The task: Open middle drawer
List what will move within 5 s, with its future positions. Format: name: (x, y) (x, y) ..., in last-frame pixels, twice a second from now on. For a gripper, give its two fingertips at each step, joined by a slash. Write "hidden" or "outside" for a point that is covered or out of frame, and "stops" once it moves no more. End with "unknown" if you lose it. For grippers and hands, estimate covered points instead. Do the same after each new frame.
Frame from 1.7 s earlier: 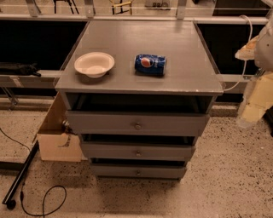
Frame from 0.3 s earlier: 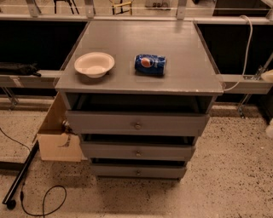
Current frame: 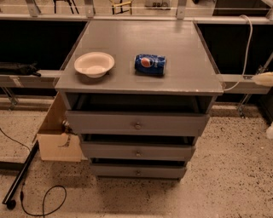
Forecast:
robot gripper: (253, 79)/(268, 135) (249, 77)/(266, 132) (242, 79)/(262, 130) (233, 82)/(258, 129) (224, 86)/(254, 127) (224, 82)/(250, 123) (219, 81)/(247, 121) (212, 77)/(240, 113) (209, 61)/(231, 96) (205, 46)/(222, 78) (193, 20)/(202, 56)

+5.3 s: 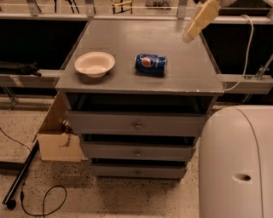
robot gripper: (181, 0)/(186, 40) (186, 0)/(190, 35) (190, 0)/(194, 30) (202, 0)/(206, 28) (216, 0)/(218, 20) (237, 0)/(237, 14) (269, 0)/(269, 17) (268, 0)/(263, 46) (256, 0)/(246, 63) (228, 0)/(213, 97) (197, 28)/(183, 134)

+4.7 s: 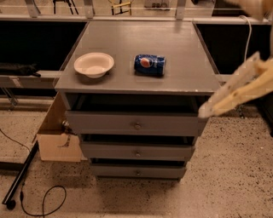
robot gripper: (222, 0)/(202, 114) (184, 42)/(174, 144) (174, 60)/(168, 152) (178, 67)/(173, 149) (176, 81)/(172, 156) (173, 99)/(171, 166) (176, 115)/(175, 174) (171, 115)/(174, 169) (168, 116)/(171, 167) (168, 120)/(169, 169) (169, 130)/(168, 173)

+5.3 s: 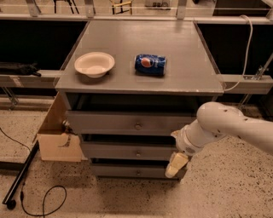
robot gripper: (171, 134)/(168, 175) (167, 139)/(164, 176) (166, 141)/(163, 177) (164, 146)/(161, 182) (165, 150)/(161, 185) (164, 149)/(160, 182) (164, 144)/(158, 175) (165, 147)/(159, 179) (164, 149)/(158, 182) (160, 149)/(154, 182) (154, 146)/(148, 180)

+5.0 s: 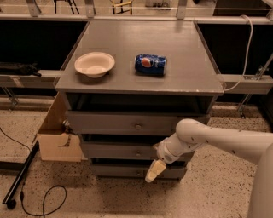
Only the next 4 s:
robot gripper: (154, 146)/(148, 180) (159, 151)/(154, 184) (161, 154)/(157, 185) (160, 148)/(158, 176) (162, 141)/(160, 167) (166, 150)/(165, 179) (175, 168)/(177, 201) (181, 170)/(181, 204) (202, 177)/(195, 215)

